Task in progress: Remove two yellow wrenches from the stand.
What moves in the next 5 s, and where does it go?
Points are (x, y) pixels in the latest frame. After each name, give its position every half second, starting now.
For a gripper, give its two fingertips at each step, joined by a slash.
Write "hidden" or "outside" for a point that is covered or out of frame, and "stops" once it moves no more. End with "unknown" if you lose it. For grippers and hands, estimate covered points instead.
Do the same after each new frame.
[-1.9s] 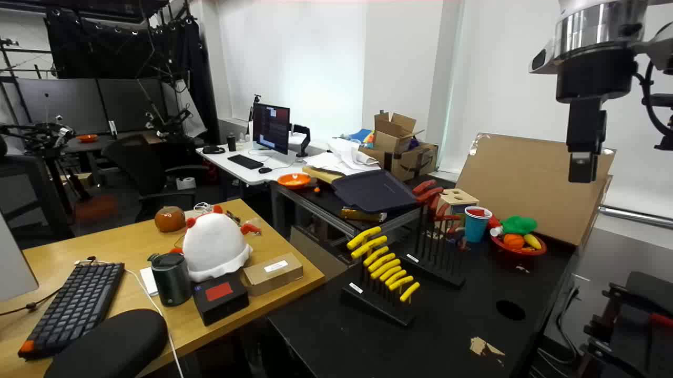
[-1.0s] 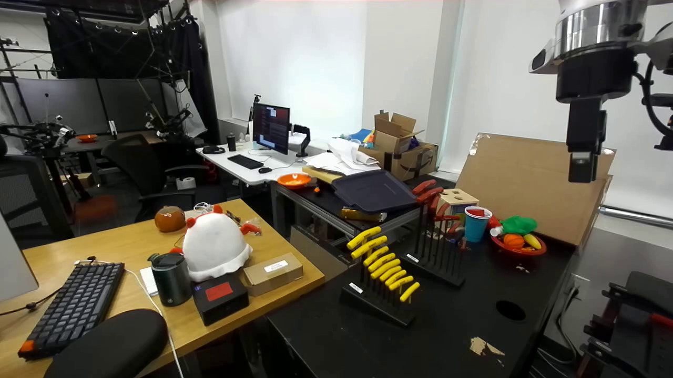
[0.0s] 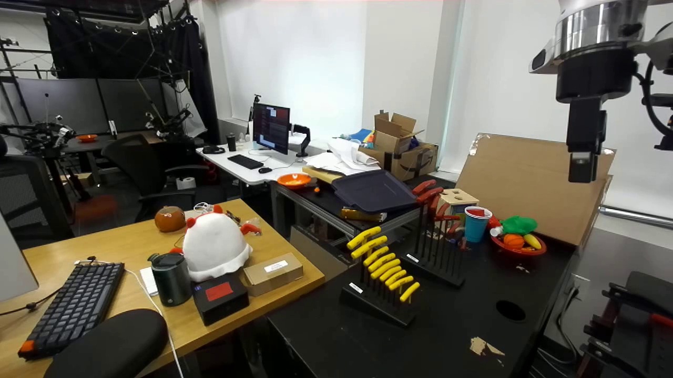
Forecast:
gripper: (585, 181)/(581, 182) (577, 175)/(570, 175) (535, 158)/(519, 158) (492, 167)/(474, 172) (476, 196)/(457, 204) (467, 224)/(448, 234) (458, 238)/(438, 248) (454, 248)/(432, 257) (456, 262)/(430, 271) (451, 268)/(425, 277) (450, 267)/(424, 275)

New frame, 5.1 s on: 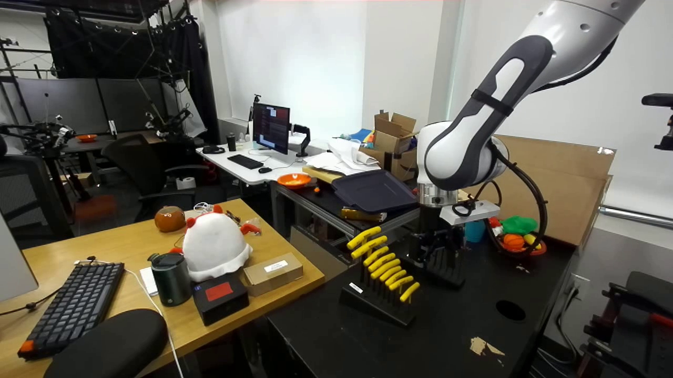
gripper: (450, 267)/(424, 276) (442, 275)/(416, 283) (437, 276)/(410, 282) (437, 292)/(411, 299) (433, 303)/(407, 311) (432, 299)/(410, 313) (428, 292)/(409, 310) (425, 285)/(411, 307) (421, 286)/(410, 305) (417, 295)/(413, 301) (415, 298)/(413, 301)

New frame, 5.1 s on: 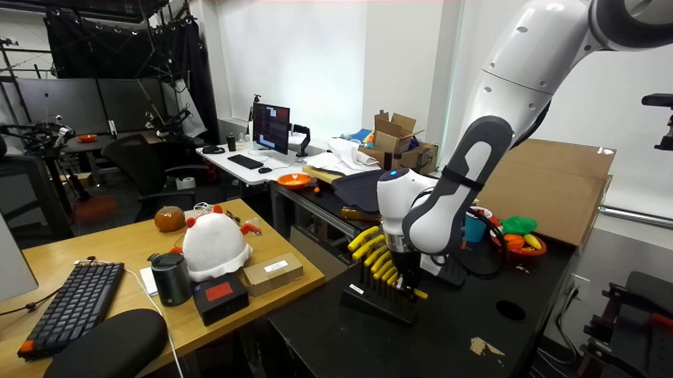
small yellow T-handle wrench: (413, 293) (406, 292) (401, 290) (401, 289) (401, 290) (402, 296) (402, 302) (400, 306) stops
yellow T-handle wrench: (403, 282) (396, 281) (390, 279) (390, 279) (390, 280) (390, 284) (388, 289) (386, 292) stops
gripper: (415, 298)/(413, 301) (407, 298)/(404, 301) (401, 297)/(399, 299) (403, 295)/(400, 297) (403, 296)/(401, 298) (405, 303)/(402, 306) (405, 311)/(402, 313) (402, 313)/(400, 316) (406, 309)/(395, 320) (406, 302)/(383, 320) (400, 303)/(374, 317)

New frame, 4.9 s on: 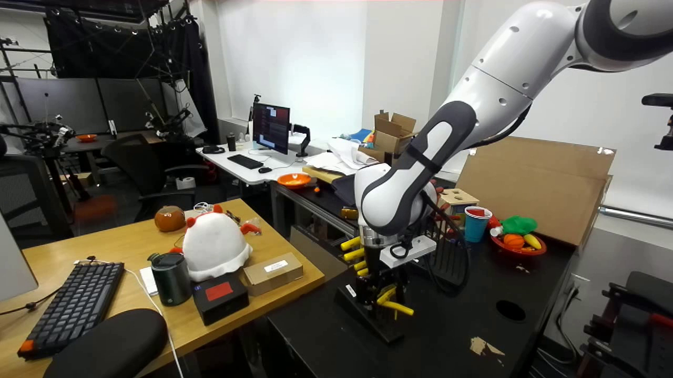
gripper: (400, 303)/(375, 317) (402, 301)/(376, 314) (406, 299)/(383, 312) (403, 296)/(385, 312) (405, 298)/(389, 314) (406, 297)/(388, 313) (413, 299)/(393, 315) (414, 297)/(393, 313) (413, 298)/(392, 315) (407, 306)/(397, 314) (402, 310)/(398, 313)

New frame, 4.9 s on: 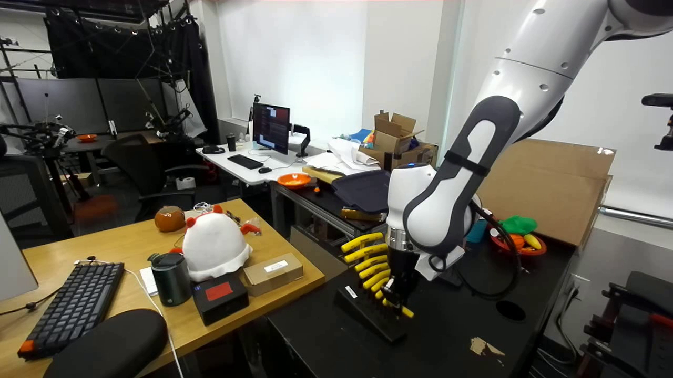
small yellow T-handle wrench: (399, 309) (399, 309) (397, 307) (395, 306) (395, 304) (397, 301) (399, 299) (407, 294) (419, 290) (425, 295) (431, 301)
yellow T-handle wrench: (389, 292) (389, 292) (388, 291) (386, 290) (385, 293) (385, 304) (386, 314) (386, 320) stops
gripper: (402, 310)/(398, 313) (402, 310)/(398, 313) (401, 310)/(398, 313) (400, 309)/(396, 312) (396, 303)/(393, 306) (395, 300)/(392, 303) (399, 300)/(395, 303) (409, 295)/(406, 298) (423, 291)/(419, 293) (435, 293)/(431, 294) (436, 303)/(431, 304)

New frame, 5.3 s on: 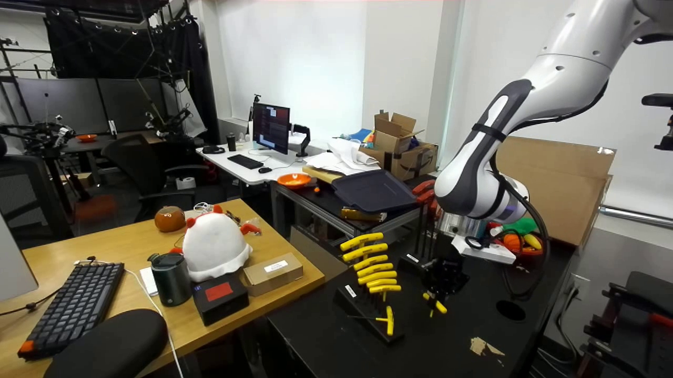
small yellow T-handle wrench: (434, 305) (442, 306) (451, 312) (460, 320) (471, 327) (471, 326) (467, 322) (473, 328) (479, 335) (478, 346) (474, 362)
gripper: (438, 309)/(433, 308) (446, 311)/(441, 310) (455, 317)/(450, 316) (464, 324)/(458, 323) (477, 334)/(471, 333) (476, 331)/(470, 330) (471, 328)/(466, 326) (480, 336)/(475, 334) (488, 341)/(483, 339) (482, 342)/(477, 341) (488, 342)/(465, 338)

